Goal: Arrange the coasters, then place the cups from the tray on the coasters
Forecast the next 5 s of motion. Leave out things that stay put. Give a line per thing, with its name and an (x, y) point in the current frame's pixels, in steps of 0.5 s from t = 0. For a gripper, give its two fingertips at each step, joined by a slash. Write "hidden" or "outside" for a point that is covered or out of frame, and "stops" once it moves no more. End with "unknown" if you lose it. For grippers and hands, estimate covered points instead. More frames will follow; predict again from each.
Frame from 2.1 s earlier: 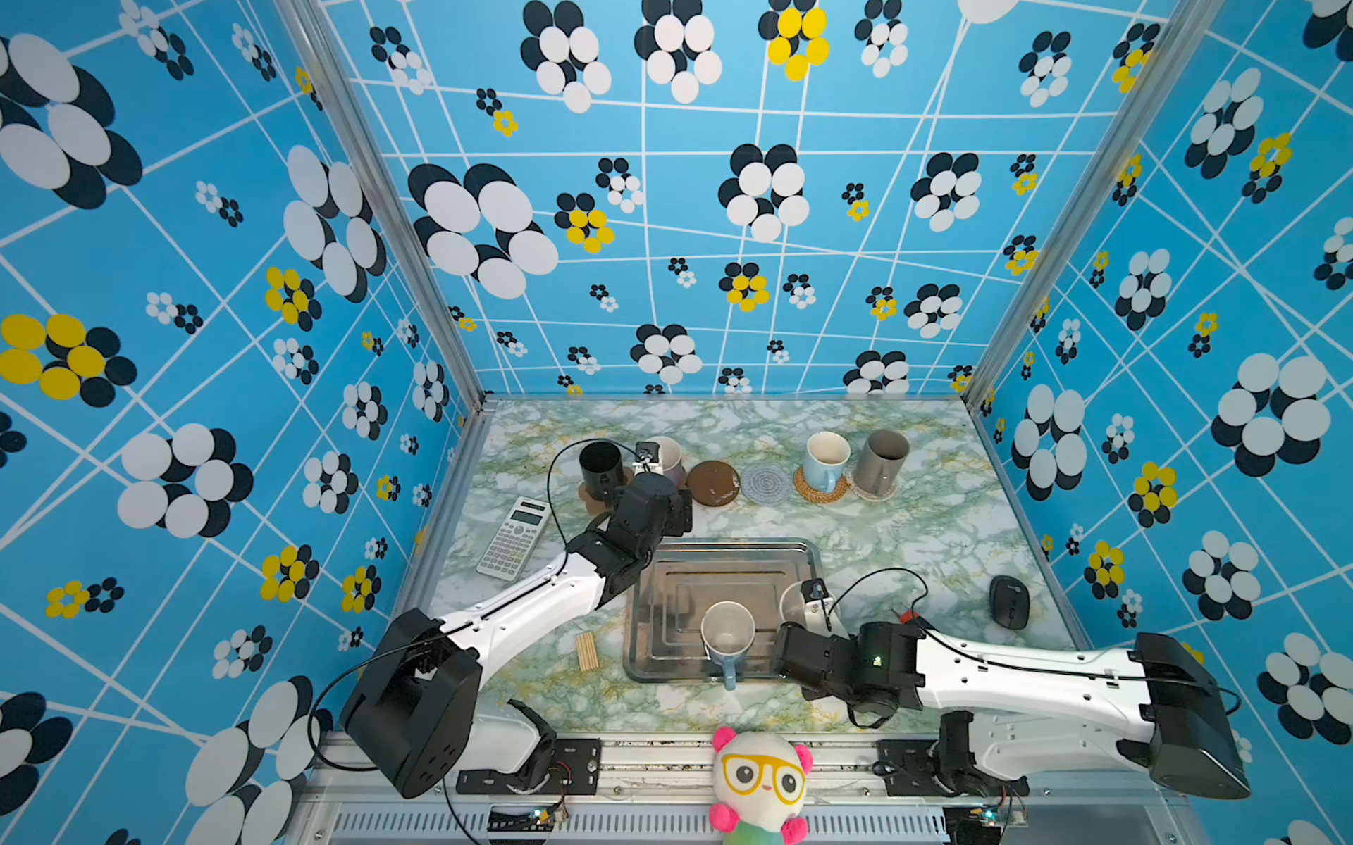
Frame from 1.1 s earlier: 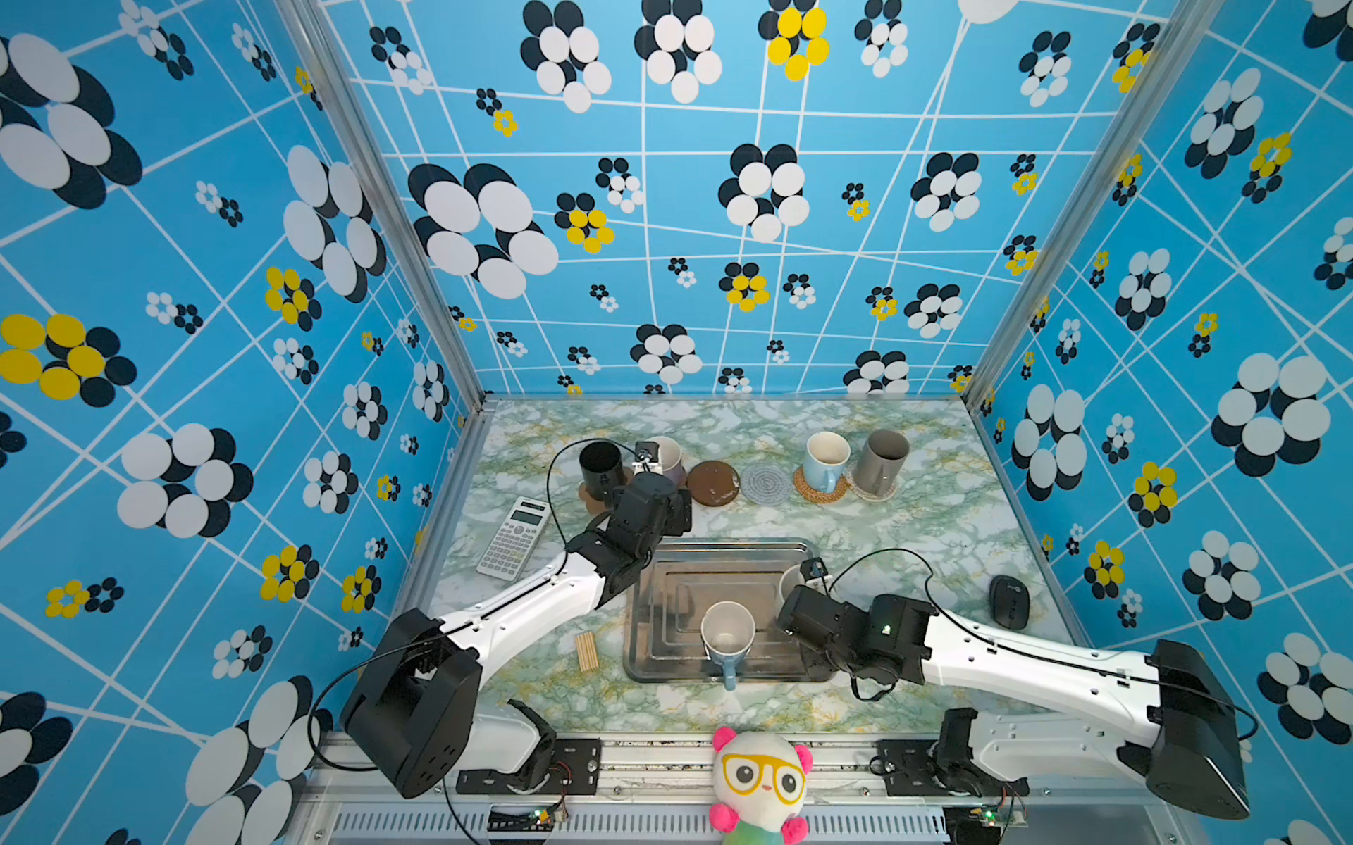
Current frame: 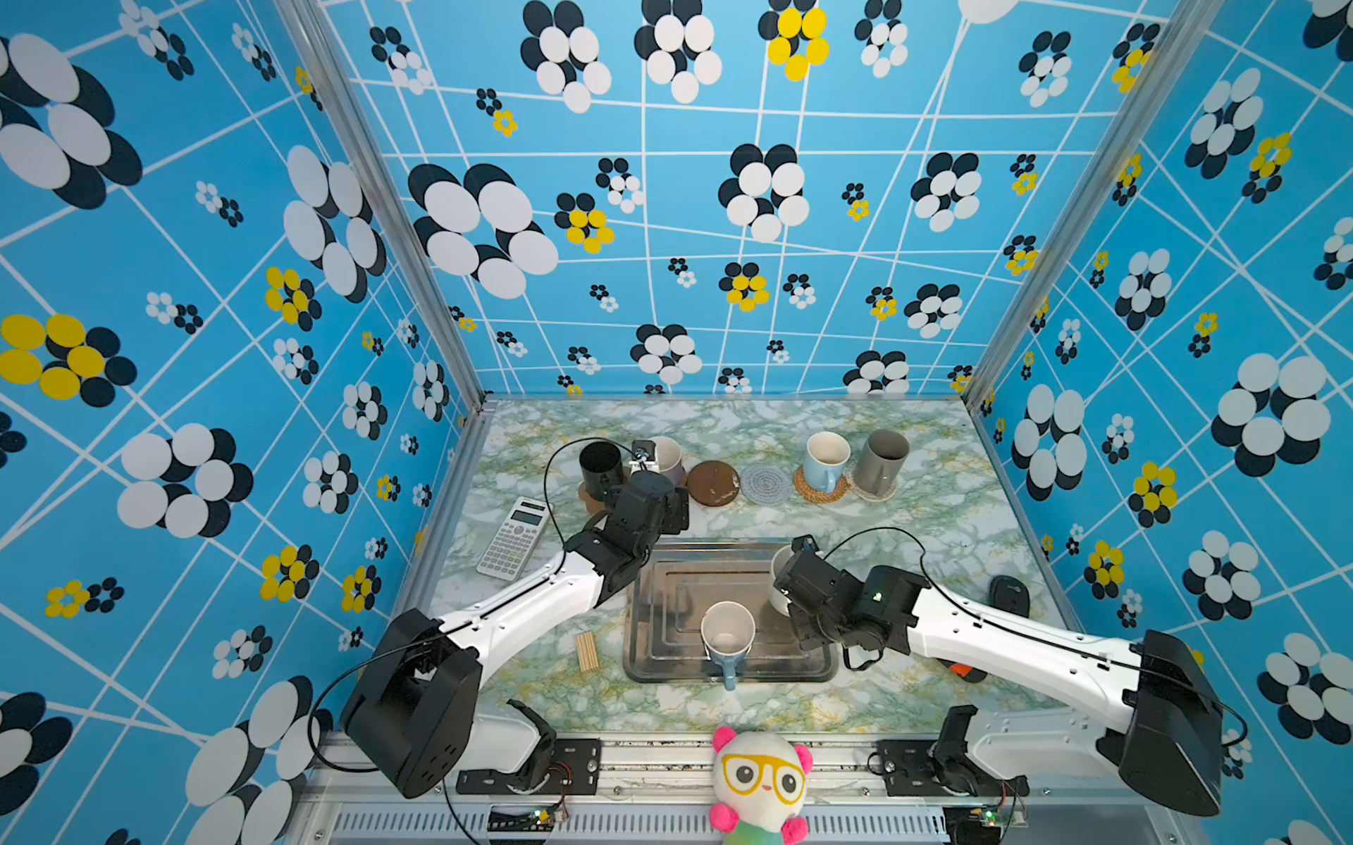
white mug: (793, 579) (793, 566) (792, 556) (791, 546) (791, 534) (786, 524) (781, 512) (776, 494) (774, 482) (772, 471) (772, 468)
right gripper: (795, 613)/(805, 608) (795, 600)/(805, 596) (794, 588)/(805, 584) (793, 576)/(804, 572) (793, 564)/(803, 560) (788, 552)/(799, 548) (783, 539)/(794, 535) (777, 520)/(788, 516) (774, 507)/(785, 502) (772, 495)/(783, 490) (772, 490)/(782, 486)

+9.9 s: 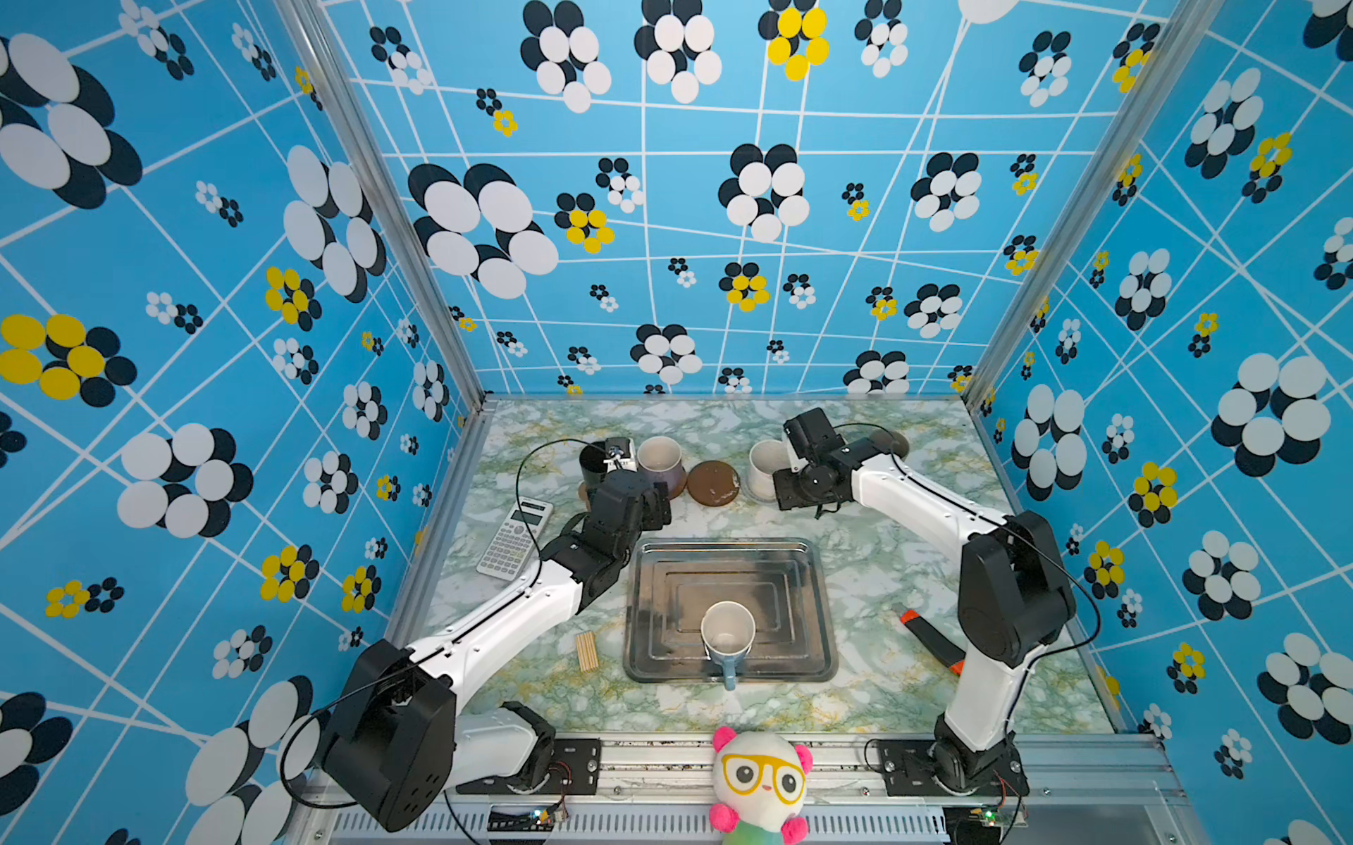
left gripper: (622, 486)/(664, 486) (630, 484)/(672, 484) (663, 490)/(705, 494) (698, 531)/(737, 543) (710, 606)/(746, 625) (715, 644)/(753, 663) (716, 653)/(754, 670) (717, 657)/(753, 672) (720, 660)/(747, 672) stops
right gripper: (776, 482)/(808, 475) (802, 460)/(837, 459) (819, 452)/(857, 456) stops

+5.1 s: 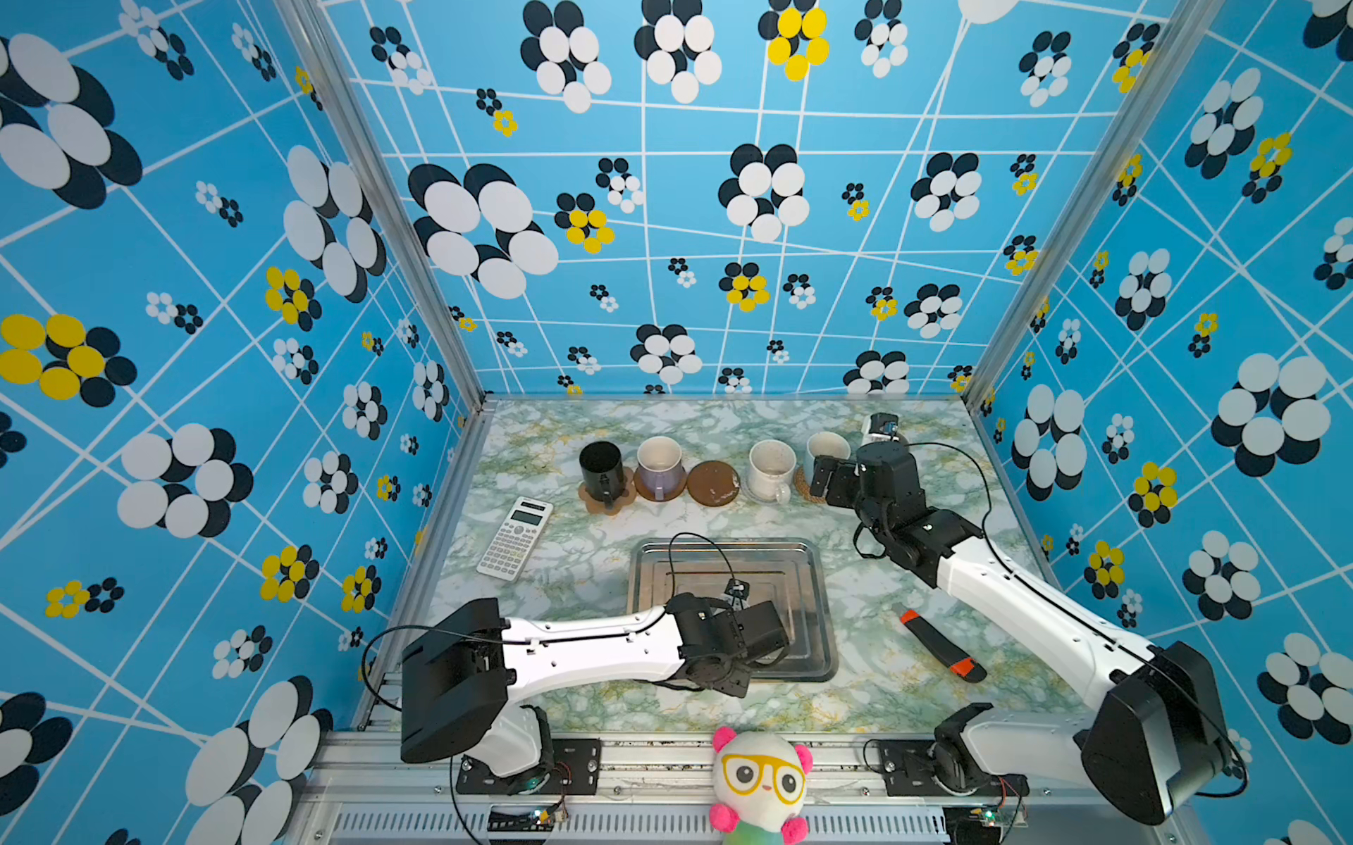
left gripper: (725, 668)/(738, 672) (725, 668)/(738, 672) (725, 668)/(738, 672) (725, 667)/(738, 671) (724, 664)/(737, 669) (720, 657)/(733, 661) (715, 645)/(728, 649) (710, 626)/(723, 630) (708, 600)/(721, 605) (708, 575)/(721, 580) (710, 555)/(723, 559)

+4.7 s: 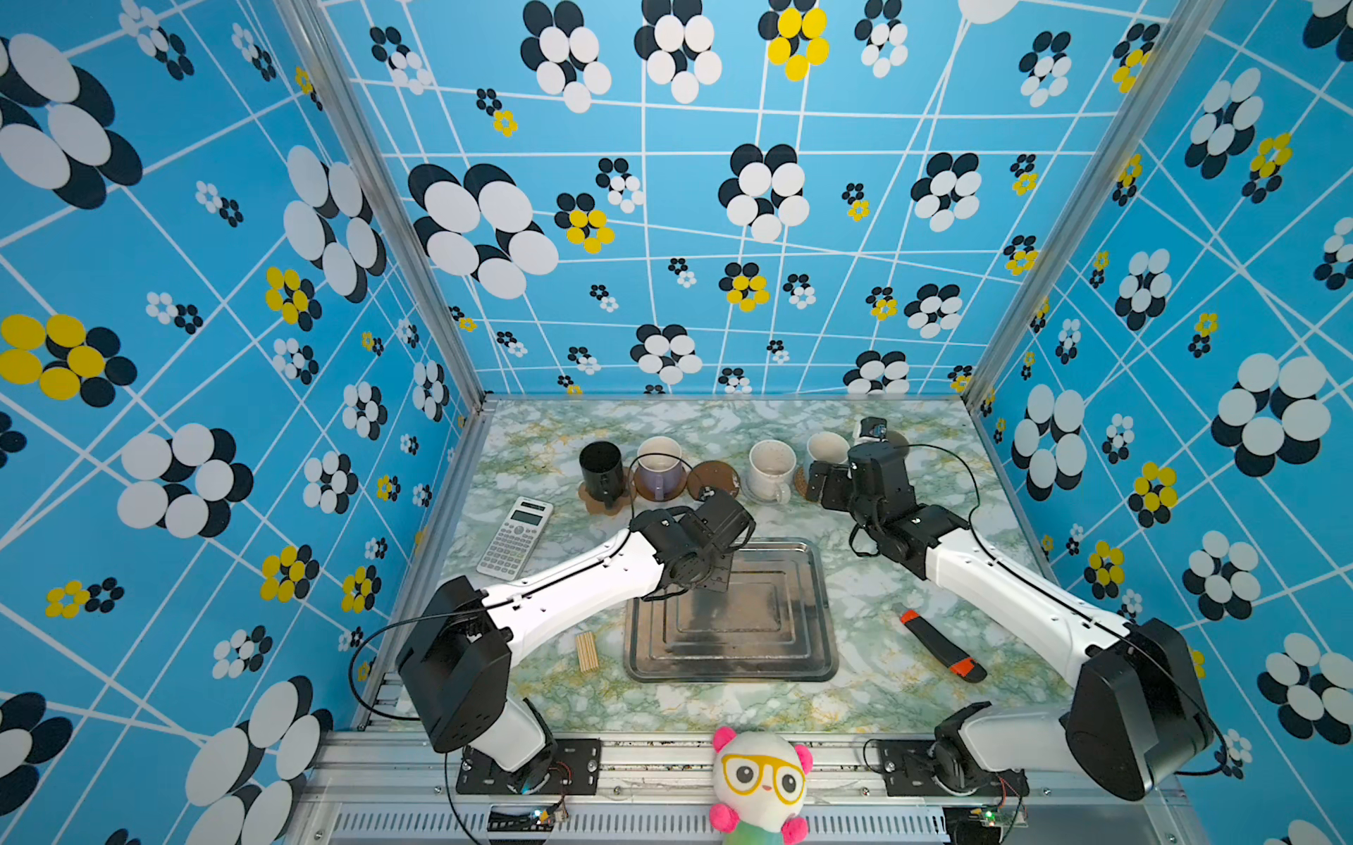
left gripper: (708, 566)/(721, 570) (710, 547)/(723, 551) (709, 526)/(721, 530) (710, 507)/(723, 509) (710, 496)/(723, 499) stops

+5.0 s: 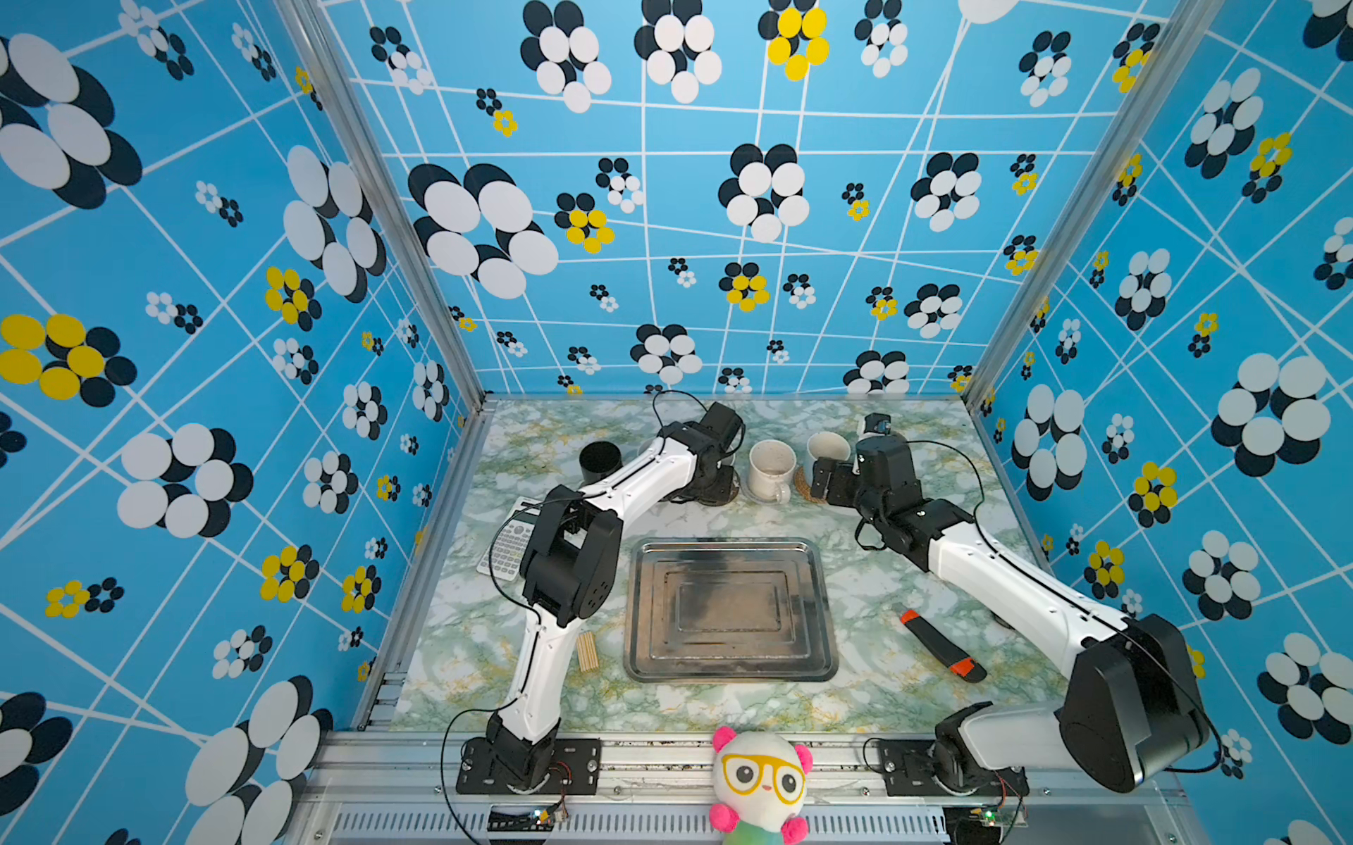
left gripper: (710, 488)/(723, 490) (710, 488)/(723, 490) (709, 488)/(725, 490) (703, 487)/(731, 489) (698, 485)/(737, 487) (698, 481)/(738, 483) (661, 482)/(701, 484) (584, 499)/(625, 499) (546, 515)/(587, 515) stops
right gripper: (818, 461)/(856, 465) (818, 461)/(856, 465) (818, 461)/(856, 465) (818, 461)/(856, 465) (818, 461)/(856, 465) (824, 460)/(862, 464) (848, 472)/(886, 476) (882, 502)/(920, 507) (894, 513)/(932, 520) (884, 507)/(922, 515) (884, 507)/(922, 515)

